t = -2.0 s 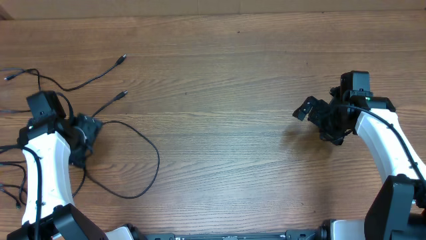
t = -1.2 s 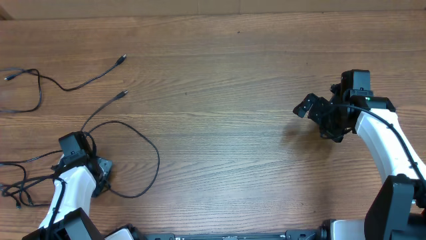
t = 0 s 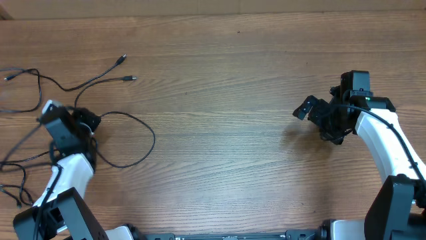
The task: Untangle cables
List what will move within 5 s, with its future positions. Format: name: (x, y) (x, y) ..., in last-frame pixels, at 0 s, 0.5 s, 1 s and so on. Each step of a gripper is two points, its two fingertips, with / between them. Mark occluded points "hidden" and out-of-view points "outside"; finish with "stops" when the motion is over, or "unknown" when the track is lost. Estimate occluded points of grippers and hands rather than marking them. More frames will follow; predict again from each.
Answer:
robot's left gripper: (83, 116)/(87, 110) (80, 106)/(103, 87) (89, 136)/(122, 124) (99, 155)/(130, 140) (122, 137)/(157, 138) (131, 145)/(164, 151) (118, 140)/(152, 140) stops

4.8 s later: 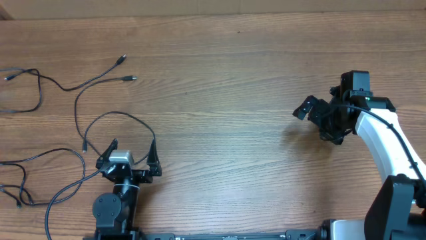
robot's right gripper: (295, 115)/(320, 132) (295, 112)/(320, 129) (309, 81)/(335, 95) (326, 114)/(356, 114) (321, 129)/(351, 125) (305, 133)/(333, 130) (303, 135)/(336, 133) stops

